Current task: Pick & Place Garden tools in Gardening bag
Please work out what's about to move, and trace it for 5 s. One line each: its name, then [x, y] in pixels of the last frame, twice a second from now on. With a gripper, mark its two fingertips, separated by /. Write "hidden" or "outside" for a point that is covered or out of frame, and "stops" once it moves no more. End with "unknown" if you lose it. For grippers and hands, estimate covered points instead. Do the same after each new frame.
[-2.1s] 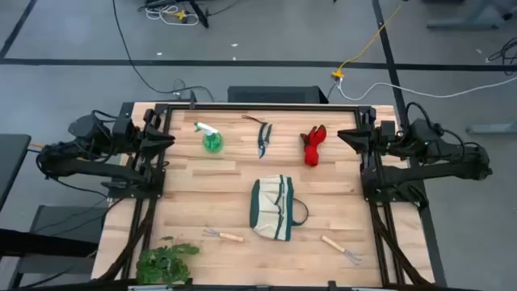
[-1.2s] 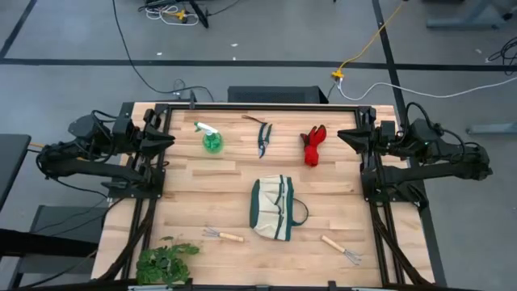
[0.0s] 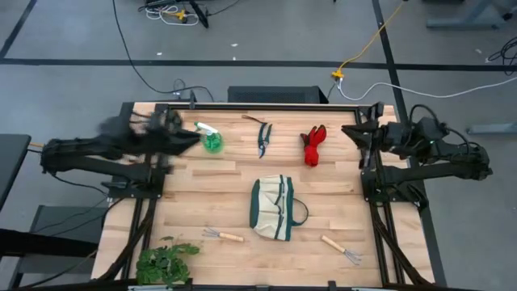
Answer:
robot's left gripper: [209, 137]/[208, 140] [259, 180]/[259, 183] [277, 212]/[275, 215] [287, 194]/[285, 199] [289, 201]/[284, 209] [292, 200]/[287, 206] [294, 201]/[289, 208] [295, 201]/[289, 208] [294, 202]/[290, 206] [292, 200]/[292, 200] [298, 193]/[298, 193]
robot's right gripper: [341, 129]/[341, 126] [329, 142]/[329, 139] [312, 154]/[312, 153] [309, 163]/[309, 161] stops

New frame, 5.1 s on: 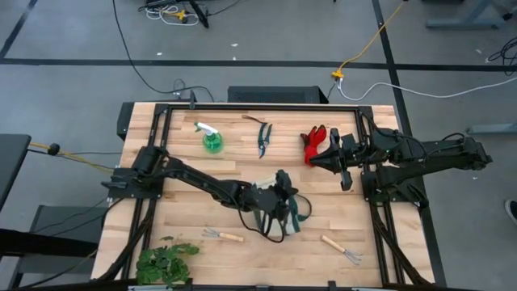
beige and green gardening bag: [277, 206] [287, 207] [288, 206] [286, 208] [278, 215] [274, 219] stops
robot's left gripper: [298, 190]/[298, 190] [298, 182]/[298, 182] [296, 184]/[296, 184] [288, 195]/[288, 195] [273, 210]/[273, 210] [270, 217]/[270, 217] [269, 220]/[269, 220] stops
robot's right gripper: [309, 162]/[309, 160] [309, 164]/[309, 162] [309, 167]/[309, 165] [309, 172]/[309, 171] [300, 179]/[300, 177] [290, 205]/[289, 203] [285, 221]/[285, 219] [282, 225]/[282, 224] [285, 225]/[285, 219] [286, 222]/[287, 213] [282, 220]/[284, 212]

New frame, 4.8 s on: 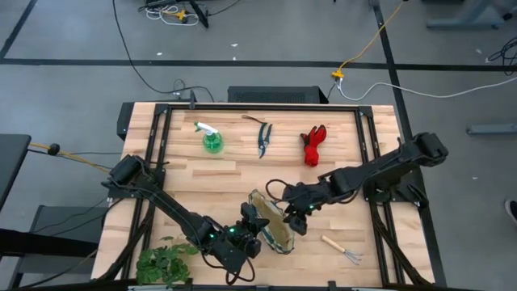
beige and green gardening bag: [271, 221] [271, 222] [272, 223] [272, 224] [276, 222] [280, 214] [282, 208] [283, 207] stops
robot's left gripper: [269, 221]/[269, 221] [270, 226]/[270, 226] [268, 233]/[267, 234] [266, 236]/[266, 237] [265, 236]/[265, 237] [265, 238]/[265, 238] [264, 239]/[264, 239] [264, 237]/[264, 238] [266, 235]/[266, 236] [268, 225]/[265, 236] [267, 221]/[265, 232]
robot's right gripper: [283, 222]/[285, 213] [283, 219]/[284, 216] [286, 218]/[286, 218] [290, 215]/[290, 215] [297, 202]/[297, 202] [300, 192]/[300, 192] [305, 185]/[305, 185] [305, 184]/[305, 184] [305, 186]/[305, 185] stops

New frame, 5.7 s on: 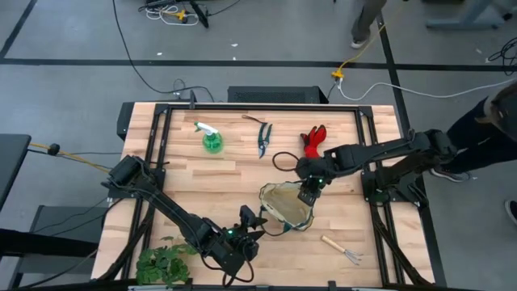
robot's right gripper: [301, 192]/[305, 185] [302, 184]/[306, 177] [306, 167]/[310, 160] [313, 148]/[318, 144] [315, 139]/[325, 134] [309, 142]/[322, 136] [306, 143]/[321, 139] [307, 152]/[322, 151] [306, 157]/[319, 155] [306, 158]/[319, 155] [311, 156]/[313, 155]

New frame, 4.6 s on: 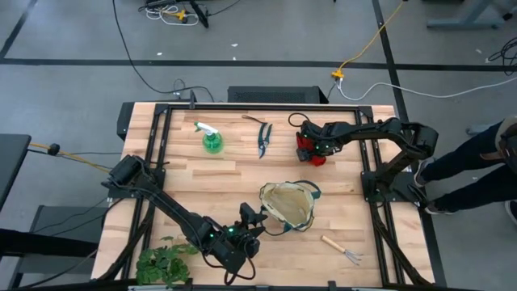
red and black gloves: [310, 147] [309, 146] [305, 137] [300, 136] [294, 154] [293, 176] [291, 190] [291, 192] [292, 192] [291, 192] [288, 195]
robot's right gripper: [307, 158]/[318, 155] [310, 156]/[313, 155] [307, 148]/[309, 147] [301, 147]/[302, 146] [293, 169]/[294, 168] [294, 192]/[295, 190] [291, 207]/[291, 205] [291, 208]/[292, 206] [291, 207]/[292, 203] [291, 208]/[292, 204] [290, 210]/[293, 199]

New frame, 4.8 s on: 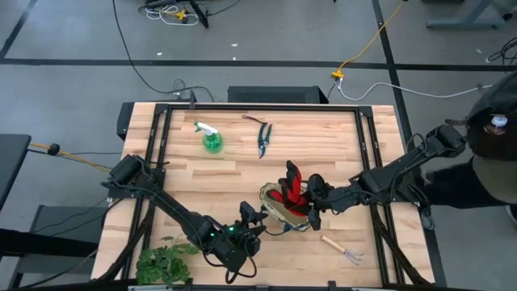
red and black gloves: [291, 192] [283, 200] [294, 202] stops
robot's left gripper: [268, 215]/[266, 227] [268, 215]/[266, 227] [268, 215]/[266, 227] [265, 206]/[265, 217] [253, 176]/[260, 189] [232, 156]/[239, 168] [227, 144]/[235, 155] [215, 146]/[223, 156] [210, 147]/[219, 156] [210, 142]/[219, 149] [207, 137]/[218, 142]
robot's right gripper: [291, 209]/[292, 201] [290, 210]/[293, 197] [289, 208]/[292, 195] [287, 205]/[289, 192] [287, 205]/[289, 192] [287, 206]/[289, 192] [287, 207]/[290, 193] [289, 206]/[291, 192] stops

